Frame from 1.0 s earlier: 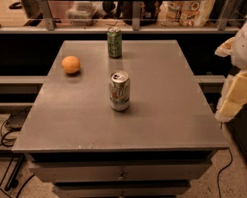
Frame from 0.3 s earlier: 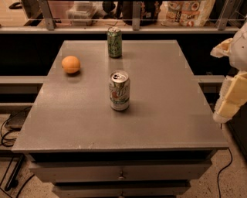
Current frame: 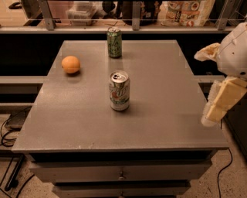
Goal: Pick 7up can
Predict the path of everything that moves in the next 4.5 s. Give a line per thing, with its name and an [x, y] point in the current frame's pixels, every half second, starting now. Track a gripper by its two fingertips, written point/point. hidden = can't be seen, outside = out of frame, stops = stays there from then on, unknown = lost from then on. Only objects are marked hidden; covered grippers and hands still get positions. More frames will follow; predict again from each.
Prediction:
silver 7up can: [120, 91] [120, 91] [120, 91] [120, 91] [120, 91] [120, 91] [120, 91] [124, 82] [128, 73] [142, 47]
robot gripper: [206, 123]/[196, 57] [180, 121]/[170, 54] [170, 118]/[164, 53] [143, 111]/[142, 51] [120, 106]/[122, 51] [112, 107]/[114, 58] [111, 109]/[112, 72] [116, 96]/[118, 67] [122, 83]/[123, 62] [135, 58]/[137, 36]

